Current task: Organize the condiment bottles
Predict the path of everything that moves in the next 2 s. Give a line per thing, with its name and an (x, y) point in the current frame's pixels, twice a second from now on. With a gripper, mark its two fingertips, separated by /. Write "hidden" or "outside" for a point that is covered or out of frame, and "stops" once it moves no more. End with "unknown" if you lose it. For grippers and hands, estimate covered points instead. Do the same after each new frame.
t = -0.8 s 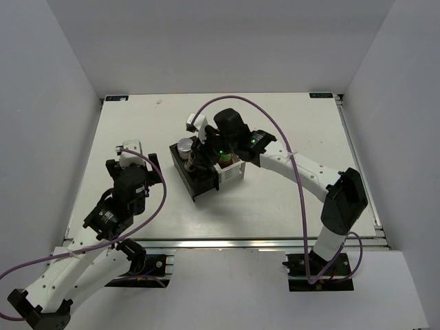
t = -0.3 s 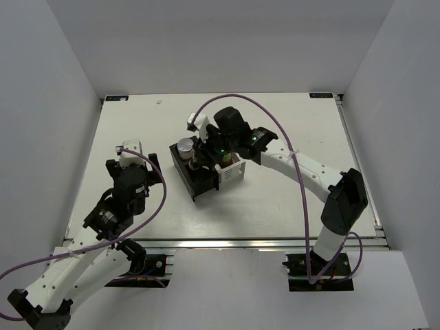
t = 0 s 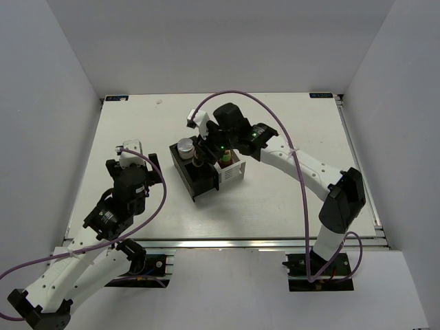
small dark-capped spice bottle: (198, 158) (195, 160) (193, 166) hidden (193, 170)
robot's right gripper: (199, 159)/(203, 149) (195, 160)/(199, 151) (194, 169)/(198, 160) (191, 177)/(197, 159) (197, 161)/(205, 138)

